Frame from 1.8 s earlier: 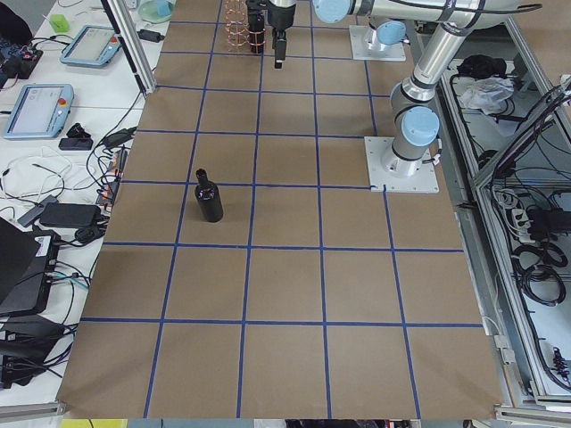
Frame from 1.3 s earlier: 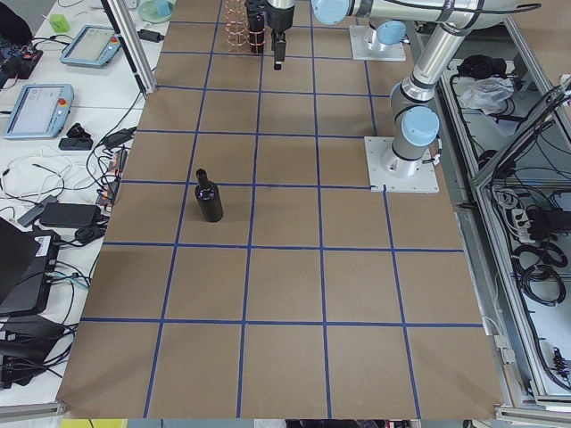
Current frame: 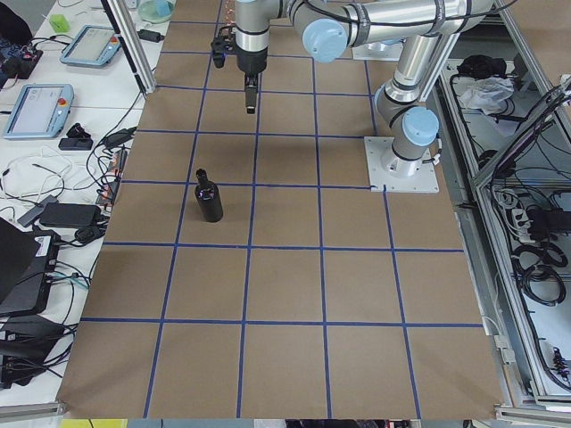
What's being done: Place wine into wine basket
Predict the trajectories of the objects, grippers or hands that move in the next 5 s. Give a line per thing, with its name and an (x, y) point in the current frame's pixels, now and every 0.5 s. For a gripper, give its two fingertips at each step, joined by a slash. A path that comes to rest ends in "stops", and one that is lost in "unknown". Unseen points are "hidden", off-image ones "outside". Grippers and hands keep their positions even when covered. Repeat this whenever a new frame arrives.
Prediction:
dark wine bottle: (209, 199) (209, 199) (209, 199) (209, 199) (209, 199) (209, 199) (209, 199) (209, 197) (210, 170) (221, 141) (247, 108)
robot's left gripper: (249, 116)/(250, 95) (221, 150)/(226, 127) (209, 172)/(214, 148) (203, 186)/(208, 161) (200, 189)/(204, 169) (200, 189)/(204, 171) (203, 188)/(205, 176) (203, 186)/(205, 177) (204, 155)/(205, 147) (221, 115)/(222, 107) (246, 86)/(246, 80)

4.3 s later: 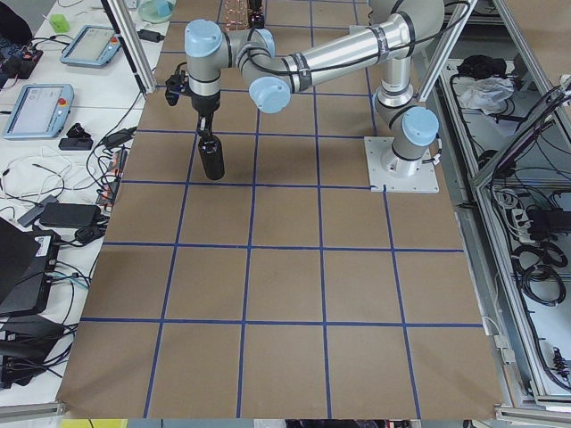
dark wine bottle: (211, 153) (237, 120) (258, 98) (268, 96) (278, 94) (282, 95) stops
robot's left gripper: (212, 129)/(213, 121) (238, 94)/(238, 87) (260, 80)/(260, 73) (274, 77)/(274, 71) (279, 79)/(278, 73) (280, 79)/(280, 73) (279, 75)/(278, 60) (263, 67)/(260, 50) (257, 82)/(254, 64) (259, 98)/(257, 78) (261, 100)/(260, 81)
robot's right gripper: outside outside outside outside outside outside outside outside (286, 10)/outside (295, 53)/(299, 39) (296, 74)/(299, 59)

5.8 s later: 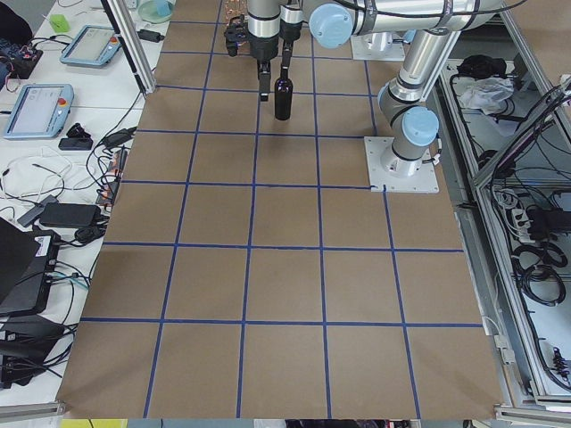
dark wine bottle: (284, 95) (284, 95) (284, 95) (283, 96) (283, 92) (287, 49) (290, 7) hidden hidden hidden hidden
robot's left gripper: (264, 101)/(263, 81) (266, 101)/(265, 82) (267, 101)/(265, 82) (268, 102)/(266, 82) (268, 102)/(267, 82) (268, 98)/(266, 79) (270, 84)/(266, 64) (278, 69)/(273, 51) stops
robot's right gripper: (284, 72)/(287, 58) (284, 75)/(287, 61) (283, 76)/(285, 65) (284, 78)/(285, 72) (283, 74)/(284, 69) (285, 20)/(286, 15) outside outside outside outside outside

